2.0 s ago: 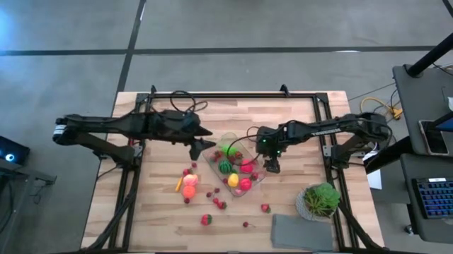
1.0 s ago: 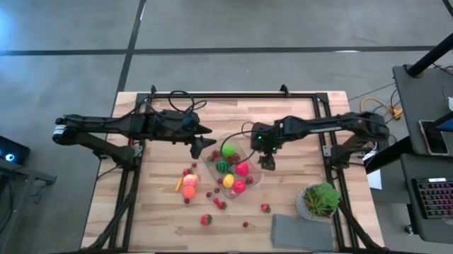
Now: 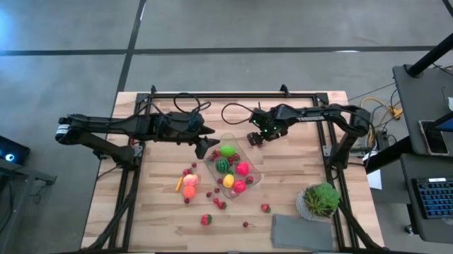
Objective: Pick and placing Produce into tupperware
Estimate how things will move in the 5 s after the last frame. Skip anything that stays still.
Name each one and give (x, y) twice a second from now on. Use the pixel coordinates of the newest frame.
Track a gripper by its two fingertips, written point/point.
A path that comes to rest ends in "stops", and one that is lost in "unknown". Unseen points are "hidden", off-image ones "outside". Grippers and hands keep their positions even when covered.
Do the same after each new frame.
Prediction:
robot's left gripper: (215, 131)/(219, 140) (215, 131)/(219, 140) (214, 132)/(218, 141) (214, 132)/(218, 141) (213, 132)/(217, 141) (199, 137)/(204, 146) (198, 151)/(202, 160) (197, 170)/(201, 178) (201, 173)/(205, 181) (201, 173)/(203, 183) (200, 173)/(201, 184)
robot's right gripper: (257, 144)/(266, 141) (258, 146)/(266, 143) (258, 146)/(264, 144) (258, 145)/(262, 143) (241, 144)/(243, 141) (231, 163)/(234, 156) (264, 173)/(270, 161) (278, 192)/(279, 179) (278, 213)/(277, 200) (263, 207)/(265, 195) (263, 212)/(265, 201)

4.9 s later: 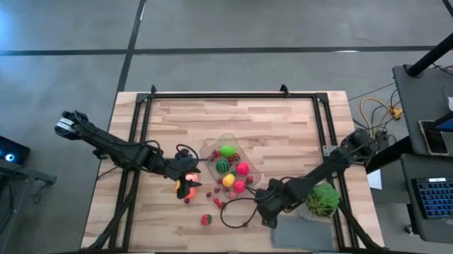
robot's left gripper: (200, 173)/(201, 184) (200, 173)/(201, 183) (200, 172)/(201, 183) (200, 172)/(201, 183) (200, 172)/(201, 183) (197, 173)/(199, 183) (185, 161)/(188, 171) (188, 161)/(192, 170) (189, 158)/(193, 168) (193, 161)/(196, 170) (193, 163)/(196, 170)
robot's right gripper: (263, 212)/(266, 201) (264, 214)/(266, 203) (264, 211)/(267, 202) (265, 209)/(267, 202) (260, 212)/(262, 204) (245, 178)/(248, 171) (234, 171)/(240, 162) (244, 152)/(253, 145) (249, 131)/(258, 126) (258, 110)/(268, 105) (264, 100)/(273, 94)

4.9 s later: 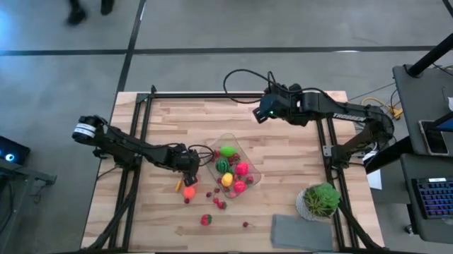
robot's left gripper: (193, 163)/(196, 170) (194, 164)/(195, 168) (194, 161)/(195, 163) (205, 143)/(206, 146) (212, 147)/(212, 156) (201, 160)/(201, 169) (193, 174)/(191, 184) (187, 179)/(187, 189) stops
robot's right gripper: (264, 100)/(273, 94) (263, 100)/(273, 94) (262, 102)/(271, 96) (260, 106)/(269, 100) (256, 116)/(265, 110) (250, 157)/(255, 148) (251, 203)/(255, 192) (250, 226)/(253, 214) (247, 229)/(250, 217) stops

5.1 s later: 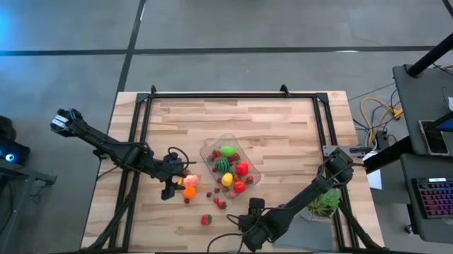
red toy strawberry: (185, 172) (185, 172) (185, 172) (185, 172) (185, 172) (185, 172) hidden hidden hidden (200, 155) (218, 150)
robot's left gripper: (186, 178)/(185, 188) (186, 178)/(185, 188) (186, 178)/(185, 188) (186, 178)/(186, 188) (183, 175)/(185, 184) (182, 166)/(182, 176) (183, 168)/(182, 178) (185, 171)/(185, 176) (185, 168)/(185, 172) (200, 151)/(200, 155) (214, 143)/(216, 151)
robot's right gripper: (246, 227)/(247, 216) (245, 226)/(246, 219) (245, 223)/(246, 220) (244, 183)/(245, 179) (235, 173)/(239, 163) (242, 158)/(248, 147) (246, 155)/(252, 145) (246, 154)/(251, 144) (246, 154)/(252, 144) (251, 144)/(259, 135) (262, 132)/(272, 124)

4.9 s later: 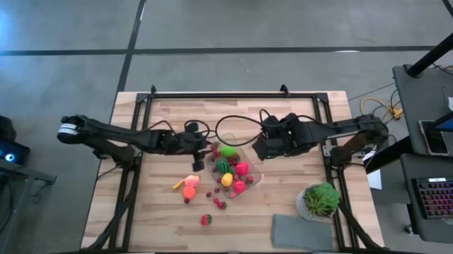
red toy strawberry: (214, 147) (232, 162) stops
robot's left gripper: (212, 144)/(213, 149) (191, 147)/(194, 159) (172, 172)/(174, 183) (176, 180)/(181, 191) (174, 180)/(179, 191) (175, 181)/(179, 189) (178, 183)/(179, 187) (176, 173)/(177, 176) (175, 176)/(178, 182) (174, 176)/(177, 183) (172, 177)/(177, 182)
robot's right gripper: (261, 132)/(272, 124) (263, 133)/(273, 125) (264, 135)/(274, 127) (264, 136)/(274, 128) (263, 136)/(273, 128) (263, 136)/(273, 128) (263, 136)/(273, 129) (263, 137)/(273, 130) (263, 138)/(273, 132) stops

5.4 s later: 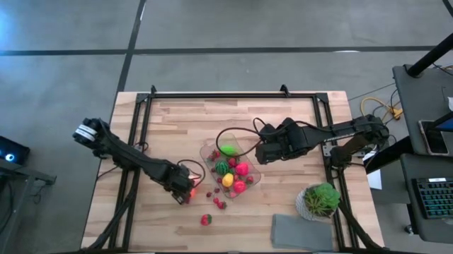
robot's left gripper: (175, 187)/(179, 192) (175, 187)/(180, 192) (180, 181)/(183, 184) (180, 176)/(181, 181) (180, 176)/(179, 181) (182, 178)/(180, 183) (181, 182)/(180, 184) (180, 182)/(180, 183) (187, 163)/(187, 163) (219, 143)/(219, 144) (205, 161)/(208, 170)
robot's right gripper: (264, 140)/(272, 132) (264, 137)/(272, 128) (263, 134)/(272, 125) (263, 133)/(272, 125) (263, 133)/(272, 126) (262, 133)/(272, 125) (262, 133)/(272, 125) (262, 133)/(272, 126) (263, 134)/(272, 126) (277, 118)/(288, 112) (277, 133)/(287, 126)

